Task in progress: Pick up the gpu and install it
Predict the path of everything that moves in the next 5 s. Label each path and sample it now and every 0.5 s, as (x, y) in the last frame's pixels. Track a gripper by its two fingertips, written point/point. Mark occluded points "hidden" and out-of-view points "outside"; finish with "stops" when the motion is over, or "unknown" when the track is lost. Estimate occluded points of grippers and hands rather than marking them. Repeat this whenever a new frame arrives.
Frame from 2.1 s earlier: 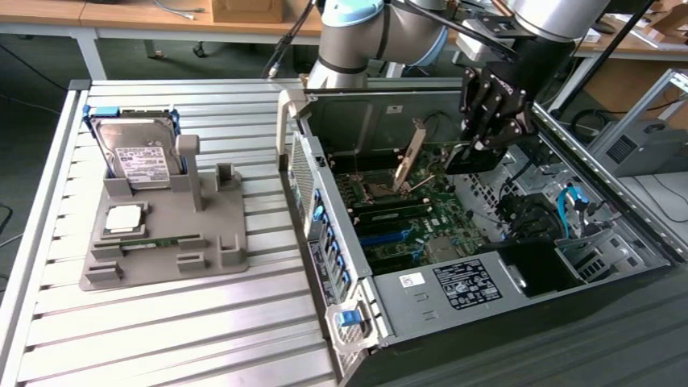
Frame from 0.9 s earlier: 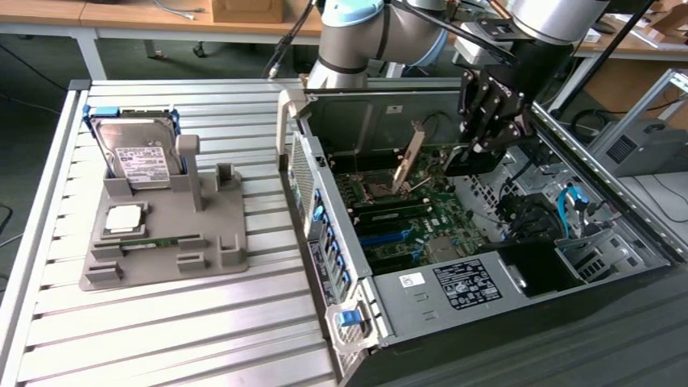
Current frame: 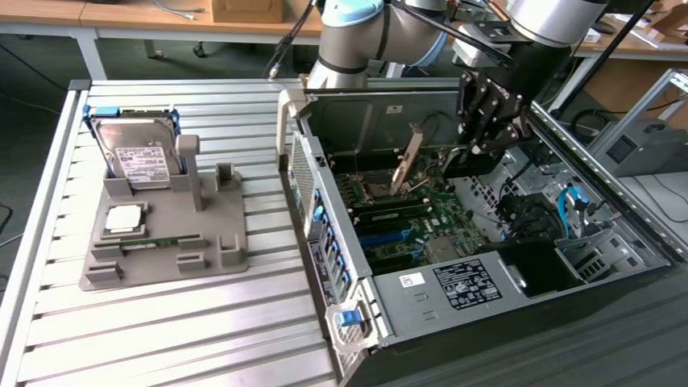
graphics card: (449, 162) (448, 163) (448, 164) (447, 165) (446, 165) (445, 167) (443, 168) (442, 170) (441, 171) stops
gripper: (460, 151)/(466, 160) (459, 152)/(465, 161) (458, 153)/(464, 162) (457, 154)/(463, 162) (456, 154)/(462, 163) (455, 155)/(461, 164) (454, 156)/(460, 165) (453, 158)/(458, 167) (451, 160)/(457, 168) stops

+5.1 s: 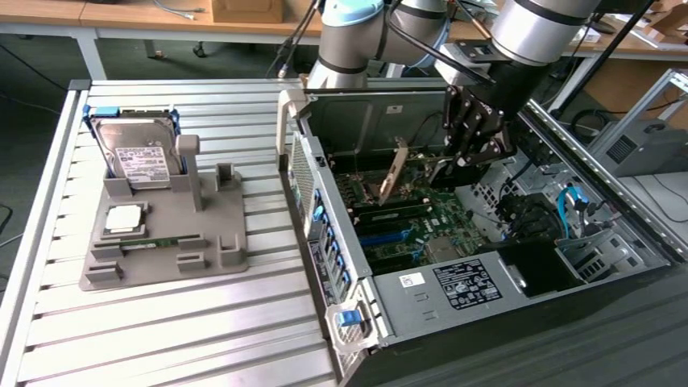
graphics card: (436, 174) (435, 175) (432, 176) (429, 178) (426, 179) (424, 181) (422, 182) (420, 184) (417, 184) stops
gripper: (447, 163)/(452, 171) (445, 164)/(450, 173) (443, 165)/(448, 174) (440, 166)/(446, 175) (438, 168)/(443, 177) (435, 169)/(440, 178) (432, 171)/(437, 179) (430, 172)/(435, 181) (428, 173)/(433, 182) stops

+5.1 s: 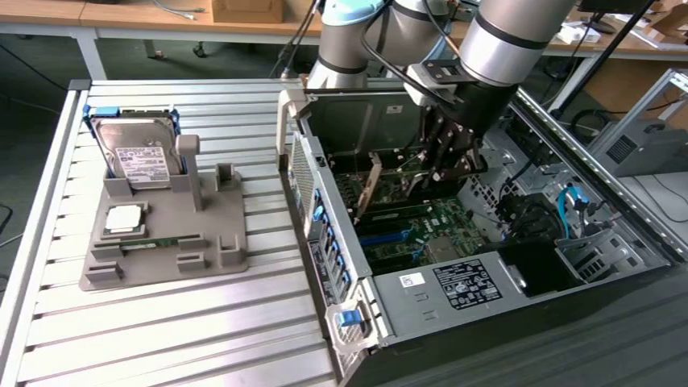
graphics card: (413, 187) (411, 188) (408, 190) (406, 191) (404, 192) (403, 193) (401, 195) (399, 196) (397, 197) stops
gripper: (424, 176)/(428, 185) (421, 177)/(426, 186) (419, 179)/(424, 188) (417, 180)/(422, 189) (415, 181)/(420, 190) (413, 182)/(418, 191) (411, 184)/(415, 193) (408, 186)/(413, 195) (406, 187)/(411, 196) stops

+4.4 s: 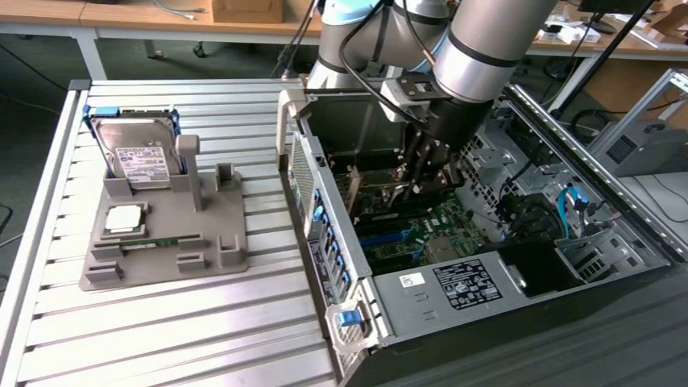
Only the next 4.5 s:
graphics card: (396, 199) (394, 200) (393, 202) (392, 203) (391, 206) (389, 209) (387, 213) stops
gripper: (405, 188)/(409, 197) (403, 189)/(408, 199) (402, 191)/(407, 200) (401, 192)/(406, 202) (399, 195)/(403, 205) (396, 200)/(400, 209) (392, 203)/(397, 212) stops

